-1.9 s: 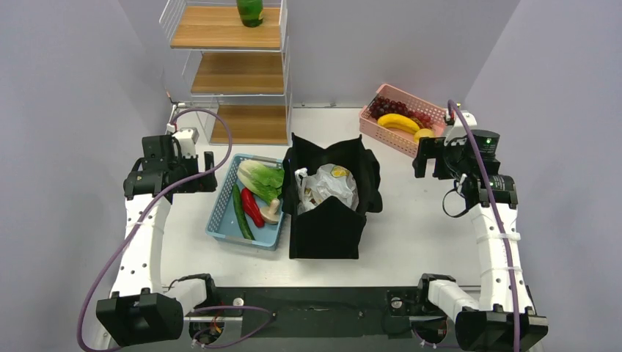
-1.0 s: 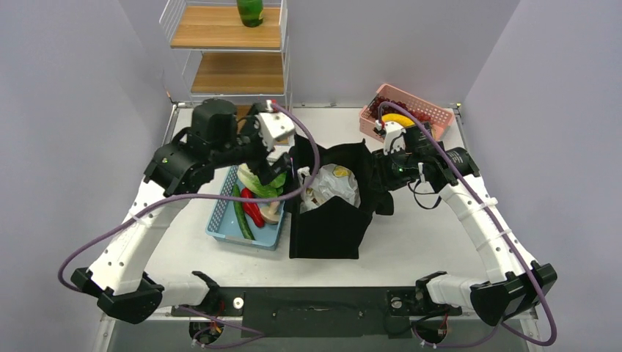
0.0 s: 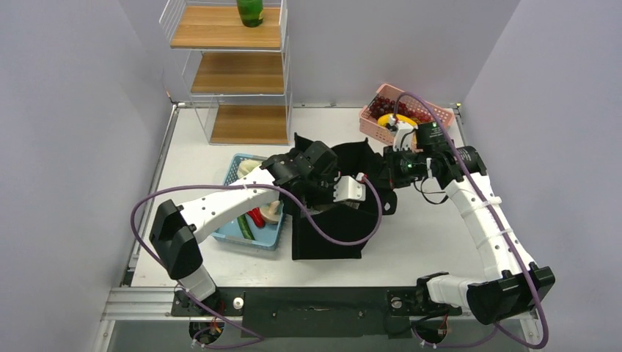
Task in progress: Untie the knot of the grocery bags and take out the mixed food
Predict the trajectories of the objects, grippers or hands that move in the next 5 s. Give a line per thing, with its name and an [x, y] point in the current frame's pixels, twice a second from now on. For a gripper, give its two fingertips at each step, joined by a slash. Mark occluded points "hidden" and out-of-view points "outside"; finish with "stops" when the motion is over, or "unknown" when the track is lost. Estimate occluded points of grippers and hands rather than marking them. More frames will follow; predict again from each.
black tote bag: [336, 199] [375, 195] [430, 191] [468, 187] [481, 181] [489, 179] stops
white plastic grocery bag: [331, 193] [373, 159] [337, 155] [320, 177] [325, 214] [341, 210] [342, 198] [341, 196] [337, 197] [332, 199] [330, 199]
robot's left gripper: [328, 199]/[328, 203] [351, 134]/[352, 137] [318, 73]/[320, 76] [310, 148]/[311, 150] [322, 186]/[323, 188] [340, 180]/[341, 181] [322, 154]/[338, 160] [278, 141]/[295, 153] [259, 167]/[276, 190] [290, 192]/[292, 222] [332, 206]/[329, 228]
robot's right gripper: [373, 185]/[375, 184] [411, 175]/[413, 175] [481, 176]/[483, 176] [515, 161]/[518, 161] [513, 137]/[546, 137] [471, 134]/[502, 130] [404, 193]/[426, 179] [351, 200]/[361, 183] [343, 202]/[343, 200] [348, 208]/[348, 206] [347, 209]/[347, 207]

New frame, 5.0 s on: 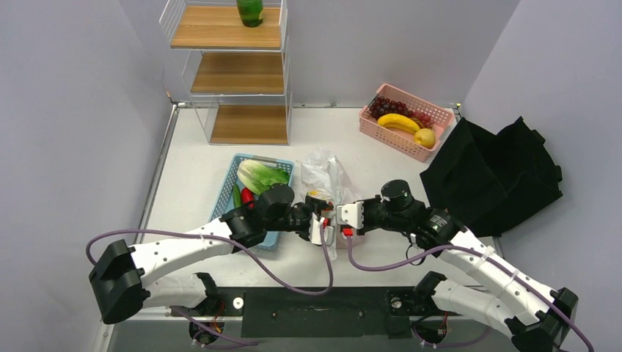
robot's left gripper: [332, 207]/[330, 226] [308, 213]/[308, 215] [281, 208]/[281, 210] [275, 209]/[275, 210] [279, 202]/[279, 204] [288, 181]/[291, 189] [296, 158]/[303, 185] [334, 188]/[333, 205] [323, 203]/[323, 205] [291, 241]/[290, 243] [263, 257]/[262, 258]
robot's right gripper: [347, 209]/[347, 207] [365, 204]/[365, 202] [405, 191]/[406, 190] [408, 200]/[410, 198] [407, 207]/[409, 206] [387, 226]/[389, 222] [380, 201]/[391, 184] [364, 202]/[373, 183] [341, 201]/[346, 185] [371, 155]/[372, 154] [409, 180]/[411, 180]

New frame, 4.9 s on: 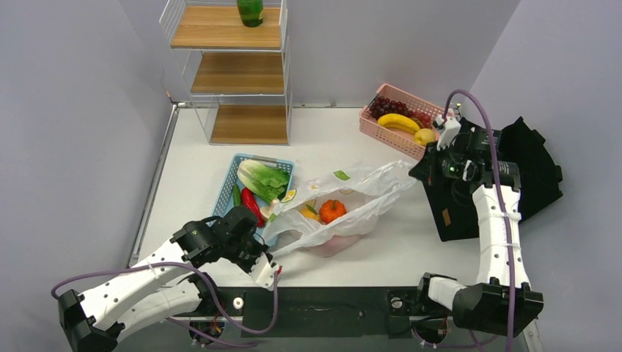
white plastic grocery bag: [333, 209] [332, 213] [331, 212] [332, 210] [334, 208] [333, 220] [334, 223] [337, 219] [336, 216] stops
robot's left gripper: [264, 257]/[263, 259] [271, 247]/[266, 257] [280, 245]/[274, 257] [271, 248]/[268, 254] [271, 223]/[265, 251] [314, 203]/[313, 216] [340, 226]/[339, 231] [336, 209]/[341, 217] [336, 204]/[342, 212] [336, 200]/[344, 210] [344, 200]/[345, 201]
robot's right gripper: [410, 172]/[412, 171] [394, 198]/[409, 180] [339, 202]/[348, 167] [347, 195]/[352, 171] [358, 166]/[359, 165] [345, 195]/[346, 194] [345, 203]/[346, 202] [354, 192]/[355, 191] stops

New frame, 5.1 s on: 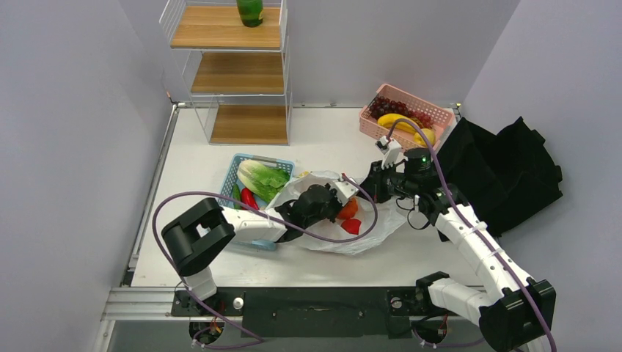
white plastic grocery bag: [335, 213] [336, 214] [336, 212] [337, 211] [337, 211] [337, 211] [337, 212] [334, 209] [329, 230] [329, 228] [330, 225]
small orange pumpkin: [345, 207] [345, 208] [347, 208] [348, 208] [349, 212] [339, 206] [310, 182] [240, 203] [228, 225] [231, 225] hidden
robot's left gripper: [346, 199]/[347, 200] [349, 193]/[354, 201] [348, 194]/[356, 208] [355, 193]/[359, 202] [355, 200]/[356, 202] [361, 202]/[361, 204] [315, 167]/[316, 169] [232, 184]/[234, 185] [225, 197]/[242, 211] [274, 183]/[279, 203] [331, 208]/[332, 213]
robot's right gripper: [353, 192]/[355, 191] [353, 194]/[354, 194] [355, 195]/[356, 195] [358, 194]/[359, 194] [357, 196]/[358, 195] [358, 195]/[359, 195] [358, 194]/[360, 194] [355, 182]/[356, 181] [343, 196]/[344, 195] [342, 208]/[343, 207] [342, 204]/[343, 203]

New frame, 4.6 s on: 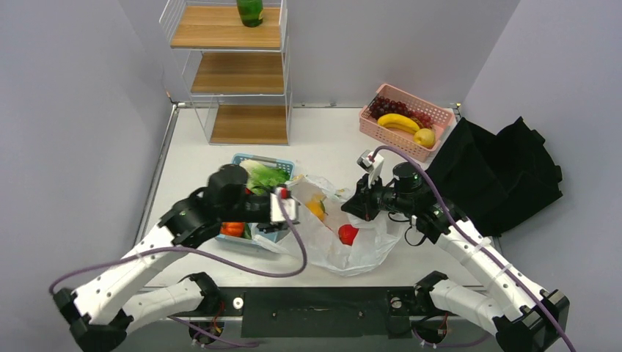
white plastic grocery bag: [329, 228] [331, 224] [331, 221] [332, 219] [334, 216] stops
orange with green leaf: [313, 212] hidden hidden hidden [315, 196] [319, 193] [317, 191] [319, 191] [320, 192] [324, 192] [335, 183]
red apple: [348, 234] [347, 234] [346, 233] [341, 233] [335, 231] stops
robot's left gripper: [299, 204]/[300, 220] [331, 203]/[332, 209] [312, 204]/[316, 228] [312, 201]/[317, 222] [319, 181]/[327, 205] [316, 181]/[322, 206] [321, 175]/[327, 201] [323, 175]/[328, 202] [323, 177]/[328, 204] [321, 175]/[328, 206] [310, 192]/[314, 224]
robot's right gripper: [341, 208]/[342, 206] [344, 201]/[345, 200] [346, 196]/[348, 196] [350, 198]/[352, 197] [351, 197]/[352, 197] [350, 179]/[359, 173] [334, 188]/[338, 181] [327, 190]/[332, 184] [330, 184]/[332, 183] [333, 183]/[335, 182] [339, 176]/[340, 175]

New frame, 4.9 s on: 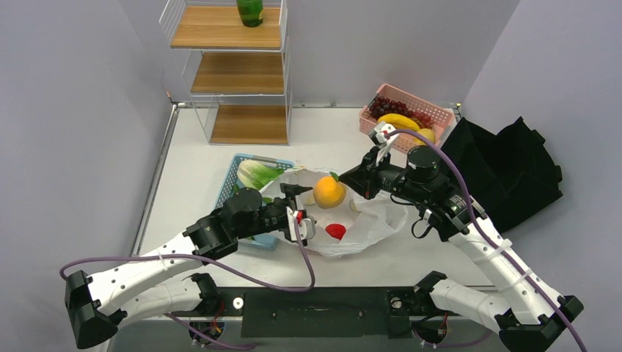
white plastic grocery bag: [334, 212] [334, 212] [334, 212] [334, 212] [334, 212] [334, 212] [331, 229] [329, 238] [330, 234] [332, 232] [337, 225]
orange with green leaf: [329, 192] [357, 145] [388, 106] hidden hidden [438, 118] stops
red apple: [335, 231] [335, 231] [335, 231] [335, 231] [335, 231] [335, 231] [338, 234] [340, 232] hidden hidden [341, 209]
robot's left gripper: [312, 188]/[317, 220] [305, 200]/[307, 231] [305, 199]/[307, 230] [303, 197]/[305, 227] [295, 186]/[302, 216] [322, 205]/[323, 225] [331, 232]/[326, 260] [324, 230]/[324, 258] [341, 215]/[342, 244] [342, 225]/[341, 242] [343, 200]/[344, 221]
robot's right gripper: [339, 177]/[340, 176] [355, 134]/[357, 133] [399, 95]/[401, 95] [423, 96]/[425, 96] [401, 102]/[422, 97] [357, 166]/[374, 155] [363, 213]/[377, 203] [365, 224]/[379, 213] [366, 224]/[379, 212] [366, 225]/[379, 213] [373, 204]/[386, 195]

